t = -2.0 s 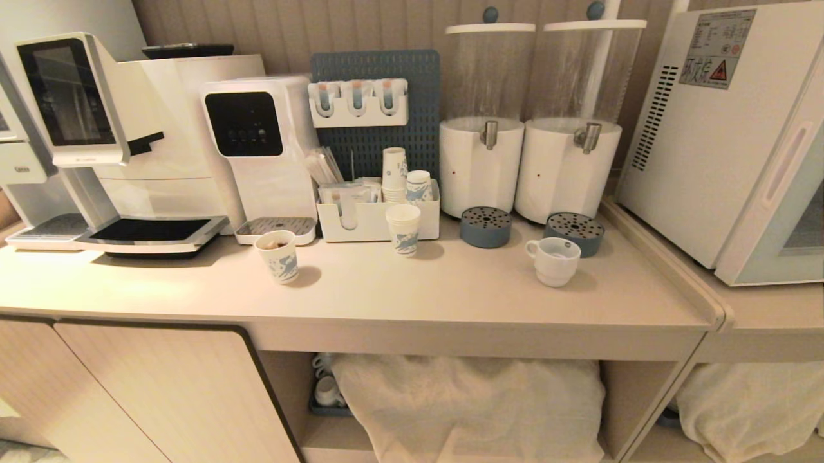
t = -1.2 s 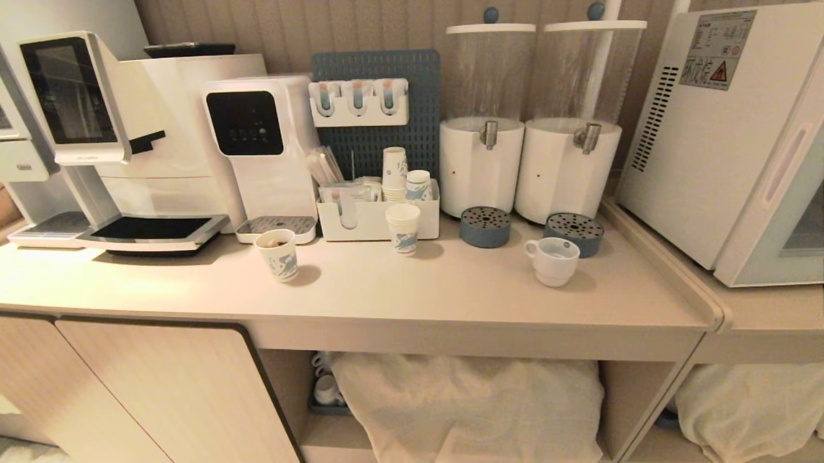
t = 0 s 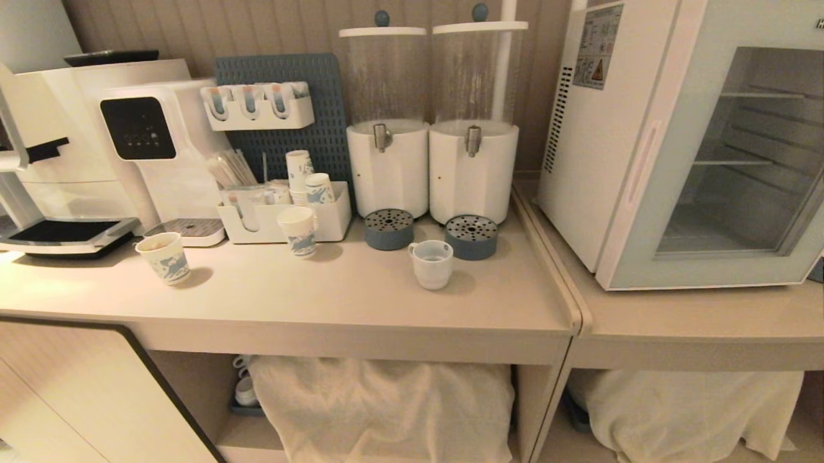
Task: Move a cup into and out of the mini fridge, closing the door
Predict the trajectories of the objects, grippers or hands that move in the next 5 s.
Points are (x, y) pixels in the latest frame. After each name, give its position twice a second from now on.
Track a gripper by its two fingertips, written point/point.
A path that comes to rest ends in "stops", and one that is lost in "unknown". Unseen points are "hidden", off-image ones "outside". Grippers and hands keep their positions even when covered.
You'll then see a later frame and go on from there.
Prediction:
mini fridge glass door: (724, 149) (691, 146) (650, 144) (591, 145) (539, 145) (514, 145) stops

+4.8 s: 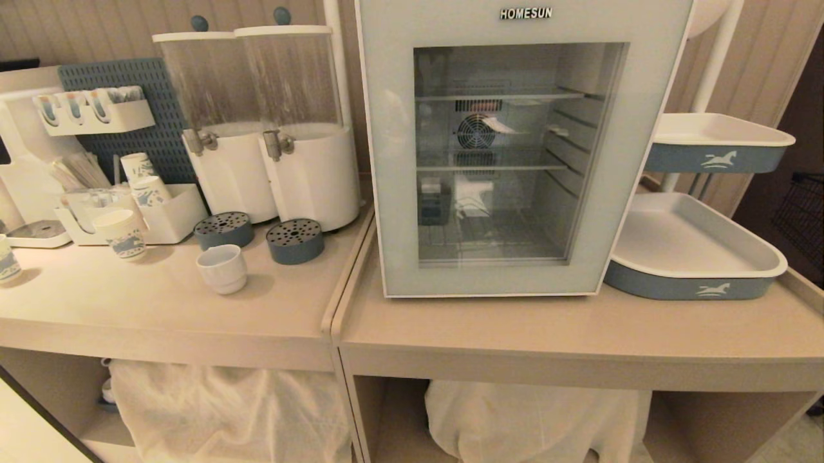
robot's left gripper: outside outside outside (156, 218)/(157, 218) (267, 191)/(268, 191) (321, 182)/(324, 186) (349, 186)/(352, 203) (360, 185)/(363, 202) (372, 183)/(377, 202) (375, 185)/(384, 208) (374, 188)/(383, 211)

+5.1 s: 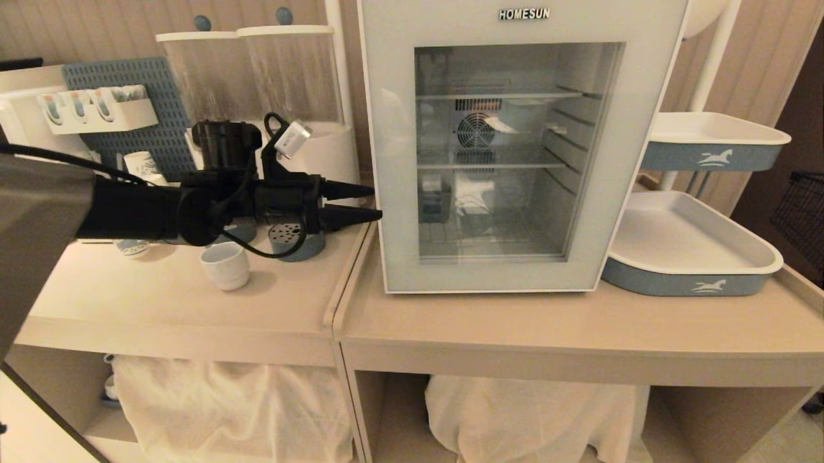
mini fridge glass door: (514, 145) (514, 145) (514, 145) (514, 145) (516, 147) (520, 153) (540, 170) (557, 183) stops
robot's left gripper: (373, 189)/(382, 212) (369, 187)/(378, 212) (370, 180)/(381, 204) (378, 184)/(388, 207) (391, 189)/(396, 209) (397, 203)/(395, 227) (442, 256)/(436, 317) (514, 326)/outside (540, 387)/outside (432, 258)/(449, 371) (442, 239)/(466, 315)

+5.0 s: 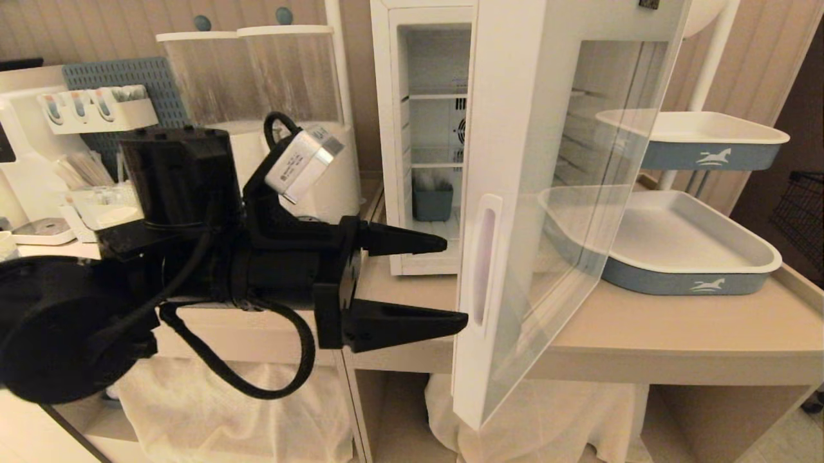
mini fridge glass door: (560, 186) (575, 206) (669, 225) (707, 224) stops
robot's left gripper: (442, 239)/(466, 315) (491, 258)/(525, 331) (581, 296)/(670, 415) (780, 364)/outside outside (391, 337)/(445, 442) (174, 270)/(177, 270) outside outside outside outside

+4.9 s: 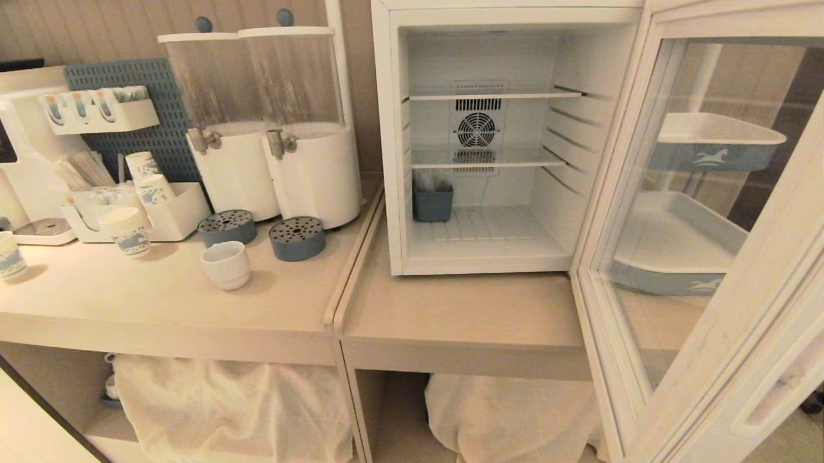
mini fridge glass door: (712, 225) (700, 219) (674, 200) (666, 197) (696, 195) (732, 191) (754, 188) (774, 187) (793, 199) (806, 224) (815, 233)

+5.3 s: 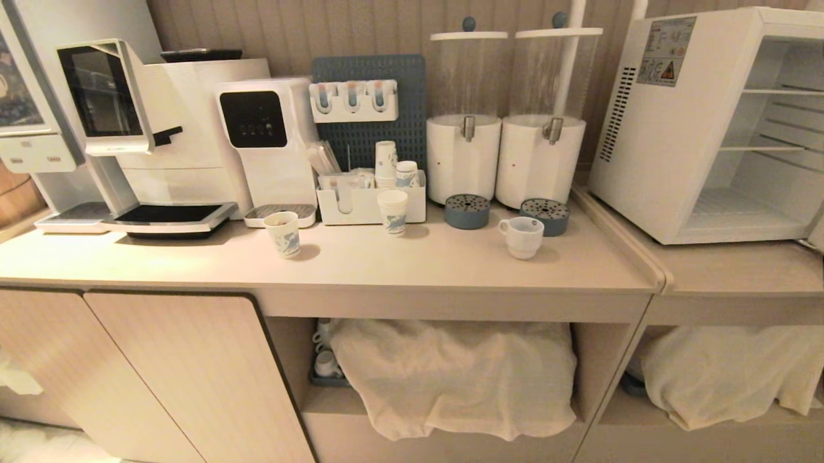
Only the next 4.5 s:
robot's right gripper: outside outside outside outside outside outside (711, 306)/(712, 306) (657, 341)/(657, 340) (616, 316)/(616, 316) (583, 322)/(594, 313)

